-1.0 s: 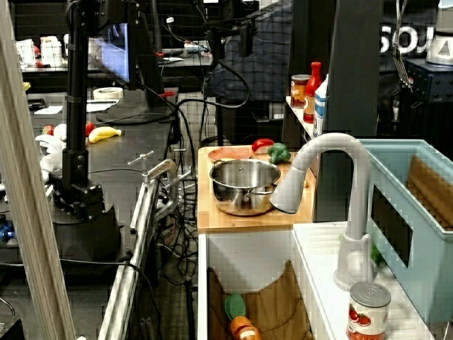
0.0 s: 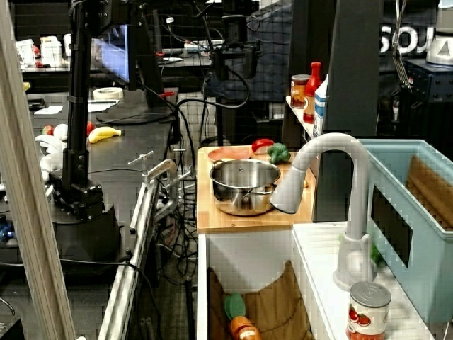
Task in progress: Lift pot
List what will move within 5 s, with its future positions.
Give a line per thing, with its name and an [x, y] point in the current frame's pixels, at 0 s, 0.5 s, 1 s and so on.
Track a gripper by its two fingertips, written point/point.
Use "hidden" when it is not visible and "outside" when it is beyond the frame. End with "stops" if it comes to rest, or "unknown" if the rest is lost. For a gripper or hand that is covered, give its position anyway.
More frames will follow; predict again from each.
stainless steel pot: [245, 186] [245, 186] [245, 186] [245, 186] [245, 186] [245, 186] [245, 186] [245, 186] [245, 186] [245, 186] [231, 189]
black robot gripper: [222, 80]/[249, 78] [216, 97]/[246, 93] [222, 101]/[250, 95] [237, 116]/[263, 111] [249, 135]/[275, 131] [249, 149]/[275, 145] [237, 161]/[263, 158] [232, 161]/[258, 157] [241, 165]/[265, 161] [249, 169]/[272, 164] [235, 177]/[260, 172]

